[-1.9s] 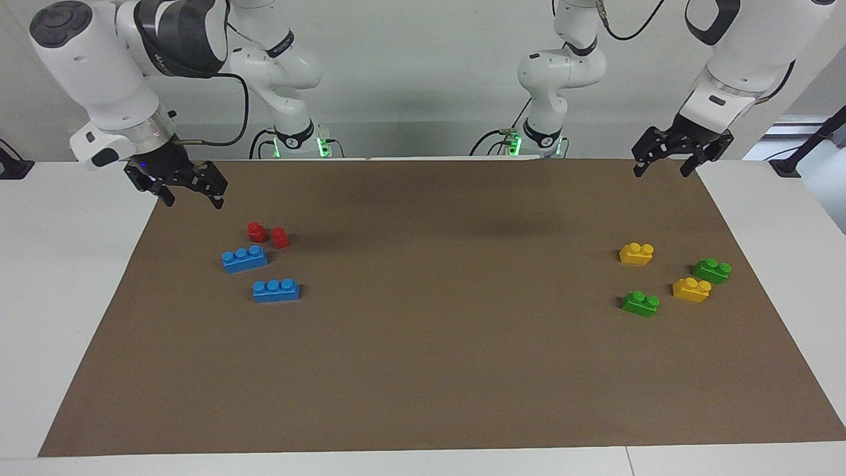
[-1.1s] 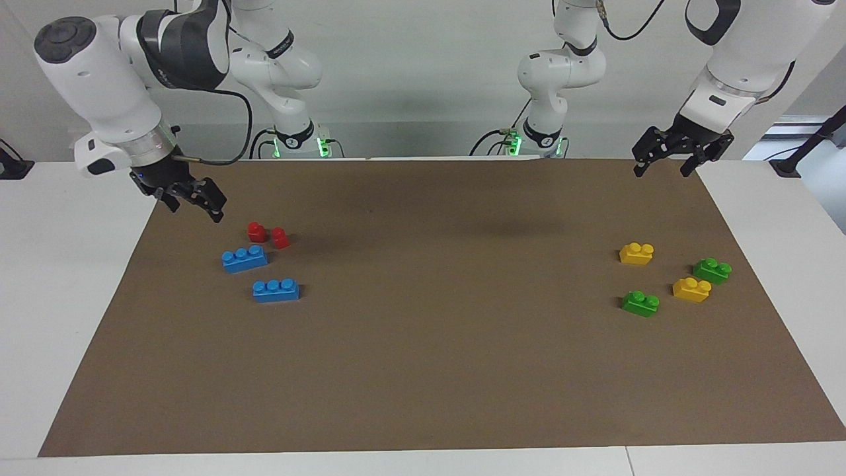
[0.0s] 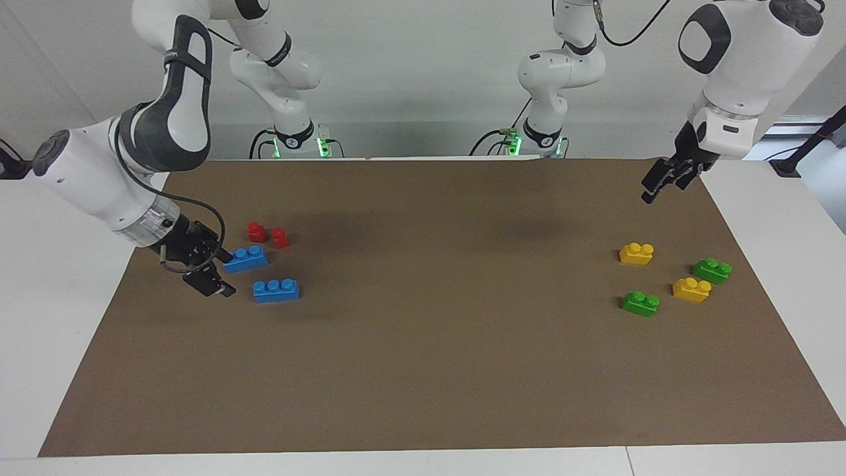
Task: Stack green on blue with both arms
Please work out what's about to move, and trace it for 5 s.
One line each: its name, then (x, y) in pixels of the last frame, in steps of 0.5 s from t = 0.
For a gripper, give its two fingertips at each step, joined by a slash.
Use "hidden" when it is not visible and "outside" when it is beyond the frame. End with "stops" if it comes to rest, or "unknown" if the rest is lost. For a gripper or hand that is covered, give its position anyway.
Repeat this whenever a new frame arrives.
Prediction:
long blue brick: (276, 291) (276, 291) (276, 291) (276, 291) (276, 291) (276, 291) (276, 291) (276, 291) (273, 294) (313, 291) (391, 282)
green brick: (641, 304) (641, 304) (641, 304) (641, 304) (641, 304) (640, 304) (640, 304) (639, 304) (637, 304) (623, 289) (578, 262)
robot's left gripper: (653, 209)/(680, 193) (660, 250)/(676, 227) (656, 280)/(663, 253) (653, 303)/(653, 273) (651, 316)/(649, 286) (650, 320)/(648, 290) (650, 319)/(649, 292) (649, 314)/(649, 303) (649, 315)/(648, 304) (632, 299)/(631, 287) (593, 270)/(591, 258)
robot's right gripper: (232, 266)/(231, 298) (252, 267)/(254, 300) (254, 270)/(257, 302) (245, 268)/(247, 300) (253, 273)/(251, 305) (256, 276)/(253, 308) (261, 277)/(256, 309) (265, 283)/(261, 304) (258, 292)/(256, 305) (305, 289)/(304, 302) (383, 276)/(384, 288)

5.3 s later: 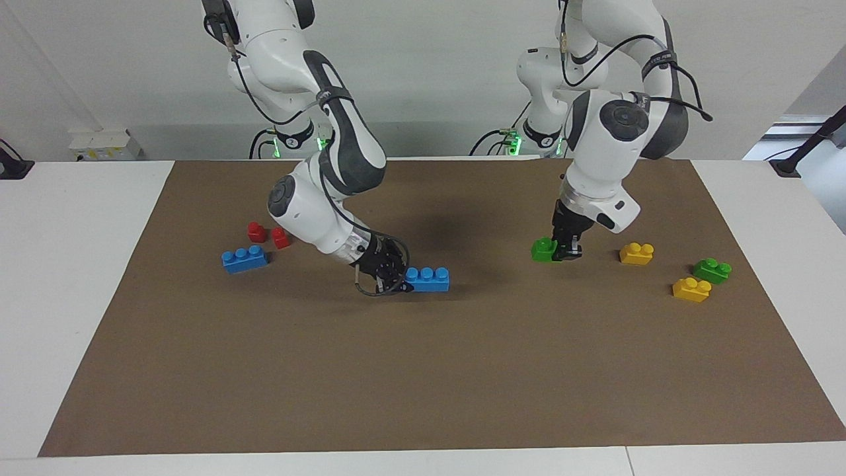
long blue brick: (427, 279) (457, 278) (457, 278) (456, 279) stops
green brick: (546, 250) (505, 242) (476, 238) (469, 243) (462, 257) (464, 263) (468, 268) (465, 271) stops
robot's left gripper: (559, 260)/(556, 248) (518, 250)/(515, 239) (486, 248)/(484, 237) (477, 254)/(475, 244) (468, 268)/(467, 257) (472, 269)/(470, 259) (477, 279)/(475, 269) (474, 279)/(472, 269) (470, 282)/(468, 272) (475, 290)/(472, 266) (495, 286)/(488, 257)
robot's right gripper: (411, 277)/(411, 289) (442, 275)/(443, 286) (442, 275)/(443, 286) (442, 278)/(442, 289) (441, 278)/(442, 289) (440, 280)/(441, 291) (440, 280)/(441, 291) (440, 280)/(441, 291) (441, 280)/(441, 291) (441, 280)/(441, 291) (436, 272)/(435, 300)

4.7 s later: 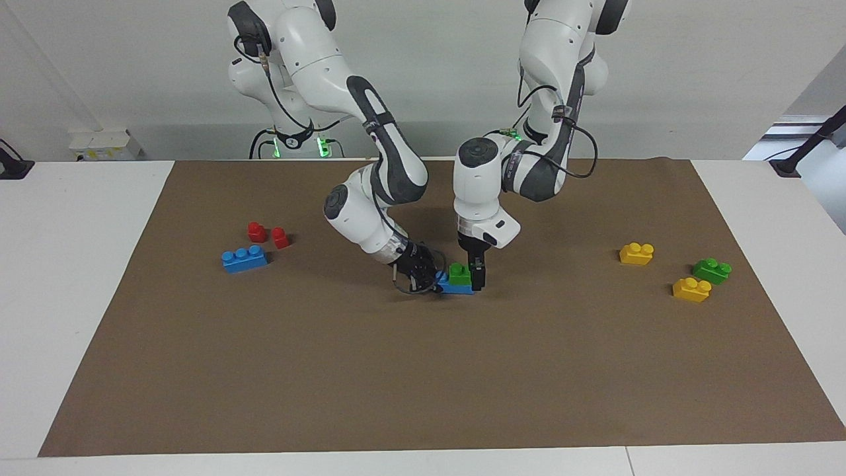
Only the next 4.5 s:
robot's left gripper: (482, 290)/(476, 262) (501, 286)/(494, 257) (528, 292)/(521, 262) (562, 295)/(561, 264) (593, 288)/(605, 258) (633, 263)/(663, 243) (636, 230)/(673, 218) (635, 205)/(672, 196) (630, 183)/(670, 176) (626, 180)/(665, 174)
robot's right gripper: (441, 279)/(440, 292) (432, 274)/(430, 303) (387, 280)/(383, 314) (316, 266)/(323, 297) (262, 232)/(286, 254) (225, 203)/(262, 213) (191, 184)/(235, 185) (184, 181)/(230, 184) stops

